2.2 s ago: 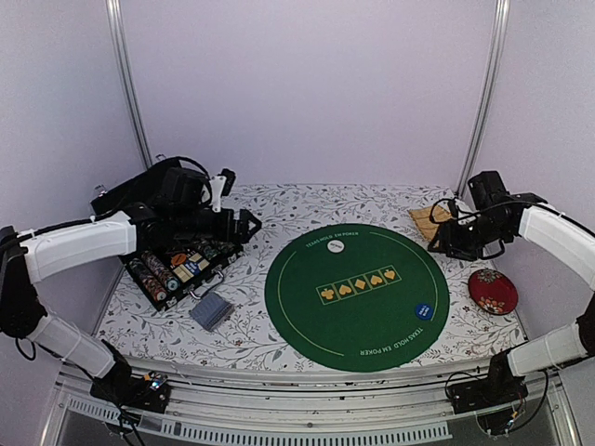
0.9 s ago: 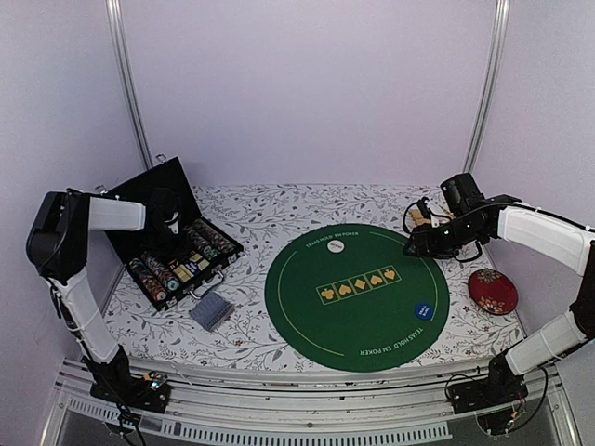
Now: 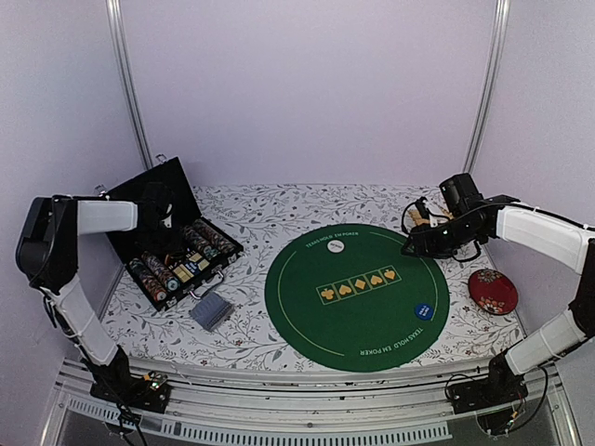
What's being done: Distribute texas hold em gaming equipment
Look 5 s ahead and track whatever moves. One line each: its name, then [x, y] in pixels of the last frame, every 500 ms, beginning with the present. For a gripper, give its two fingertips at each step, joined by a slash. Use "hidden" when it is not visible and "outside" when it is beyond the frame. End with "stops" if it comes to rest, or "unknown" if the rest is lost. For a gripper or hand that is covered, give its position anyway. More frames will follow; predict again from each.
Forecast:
orange big blind button: [168, 259] [162, 249] [252, 217] [295, 214] [309, 221] [314, 241] [332, 328] [335, 346] stops
left gripper: [171, 256]/[166, 257] [165, 245]/[161, 246] [254, 200]/[253, 204] [295, 197]/[295, 200] [310, 202]/[310, 206] [303, 205]/[303, 209] [265, 210]/[265, 213] [260, 214]/[260, 216] [241, 219]/[240, 223] [201, 243]/[196, 247] [179, 271]/[169, 270]
right gripper: [401, 250]/[402, 254] [399, 248]/[400, 252] [354, 228]/[353, 234] [326, 205]/[327, 219] [316, 213]/[316, 219] [320, 236]/[320, 239] [334, 319]/[337, 323] [336, 329]/[340, 332] [338, 277]/[346, 282] [350, 259]/[357, 265] [351, 258]/[358, 265]

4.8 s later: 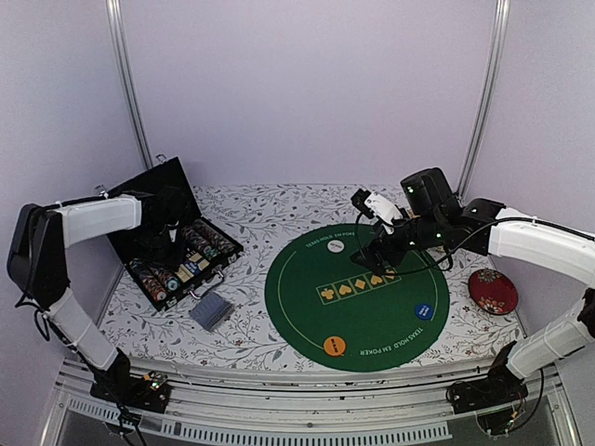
left gripper: [179, 268]/[170, 269] [179, 279]/[167, 273] [179, 281]/[166, 274] stops
right gripper: [351, 257]/[358, 264] [351, 260]/[358, 267] [351, 261]/[359, 268] [351, 262]/[359, 269] [351, 263]/[359, 269] [351, 264]/[359, 270] [351, 265]/[359, 271] [351, 267]/[358, 272] [350, 269]/[358, 275] stops

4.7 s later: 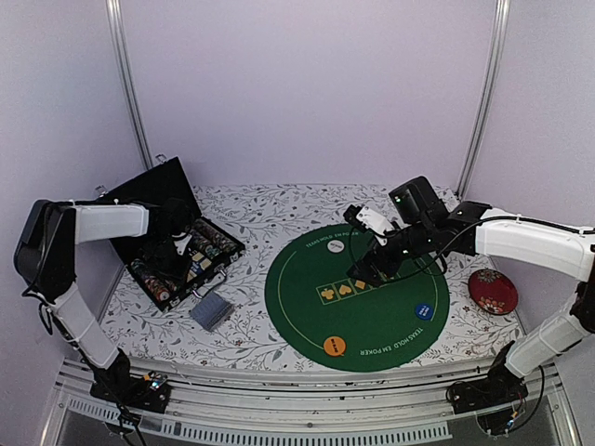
stack of poker chips: [172, 282] [173, 282] [173, 281] [173, 281] [173, 281] [193, 273] [228, 259] [269, 257] [306, 269] [310, 265] [310, 264]
left gripper: [179, 285]/[168, 277] [180, 284]/[169, 276] [180, 283]/[170, 276] [180, 283]/[170, 276] [180, 283]/[170, 275] [199, 272]/[190, 269] [233, 254]/[225, 258] [274, 248]/[266, 258] [309, 260]/[303, 270] stops
right gripper: [348, 272]/[356, 279] [348, 273]/[356, 280] [348, 274]/[356, 281] [348, 275]/[356, 281] [348, 275]/[356, 281] [345, 271]/[354, 277] [341, 263]/[350, 269] [329, 259]/[340, 266] [311, 265]/[324, 274] [304, 266]/[316, 278] [302, 264]/[314, 274]

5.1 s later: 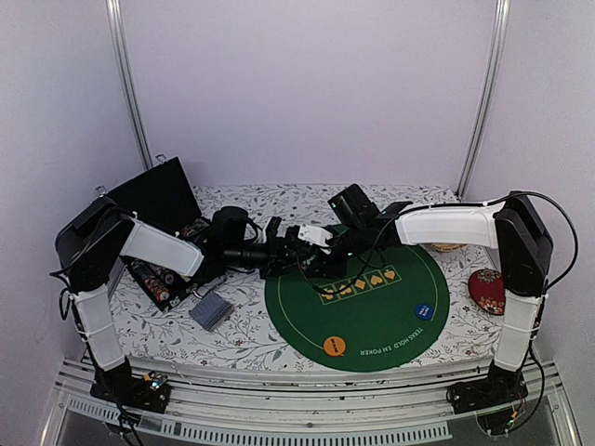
stack of poker chips: [310, 264] [310, 264] [310, 265] [309, 269] [309, 269] [309, 269] [314, 272] [318, 273] hidden hidden hidden
left gripper: [313, 258]/[307, 269] [313, 258]/[307, 269] [313, 259]/[307, 269] [312, 263]/[306, 273] [312, 263]/[306, 273] [313, 263]/[307, 273] [315, 265]/[309, 277] [296, 257]/[291, 271] [262, 226]/[259, 232] [218, 220]/[217, 225] [195, 224]/[194, 229]
right gripper: [302, 264]/[313, 274] [302, 263]/[313, 273] [302, 264]/[313, 274] [305, 270]/[314, 280] [304, 272]/[313, 281] [305, 272]/[313, 280] [309, 273]/[317, 282] [319, 274]/[326, 282] [360, 264]/[367, 271] [395, 276]/[403, 282] [415, 283]/[424, 288]

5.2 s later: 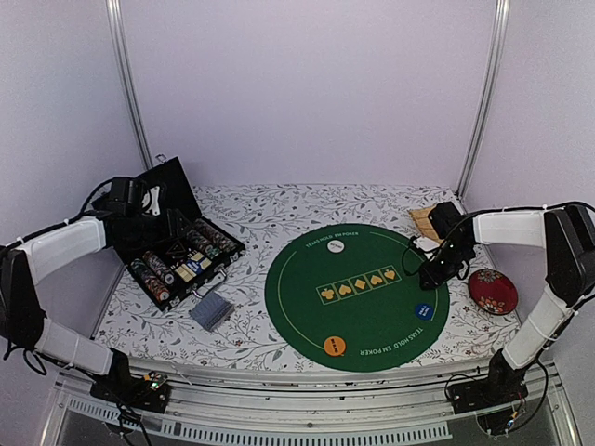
left gripper: [191, 226]/[189, 230] [189, 225]/[188, 229] [189, 224]/[187, 229] [188, 223]/[186, 228] [187, 223]/[185, 228] [183, 243]/[177, 245] [179, 266]/[168, 265] [176, 273]/[165, 268] stops
right gripper: [420, 284]/[430, 289] [421, 287]/[432, 291] [421, 289]/[435, 292] [418, 275]/[432, 280] [414, 255]/[427, 264] [406, 230]/[419, 242] [397, 220]/[410, 233] [395, 221]/[408, 234] [392, 221]/[406, 234] [391, 224]/[405, 236] [390, 227]/[404, 238]

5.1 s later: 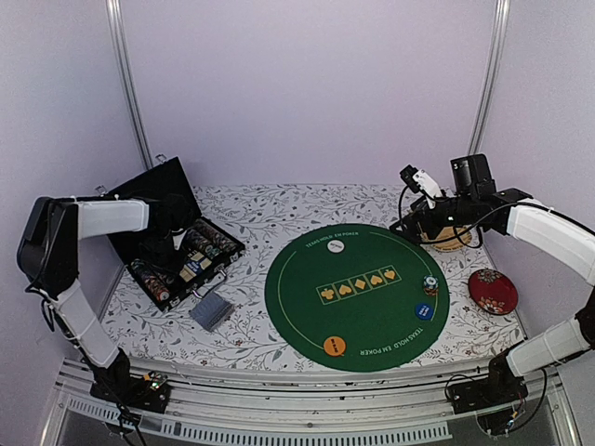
left gripper: [175, 277]/[164, 269] [176, 277]/[165, 270] [177, 278]/[166, 271] [175, 266]/[165, 262] [173, 259]/[165, 261] [208, 247]/[200, 250] [220, 243]/[212, 247] [216, 249]/[207, 251] [215, 256]/[204, 255] stops
right gripper: [390, 228]/[403, 239] [388, 229]/[402, 239] [386, 230]/[401, 240] [385, 230]/[400, 239] [384, 229]/[399, 238] [383, 231]/[398, 240] [382, 233]/[396, 242] [380, 234]/[395, 243] [379, 235]/[394, 244] [379, 238]/[393, 246] [378, 241]/[392, 249]

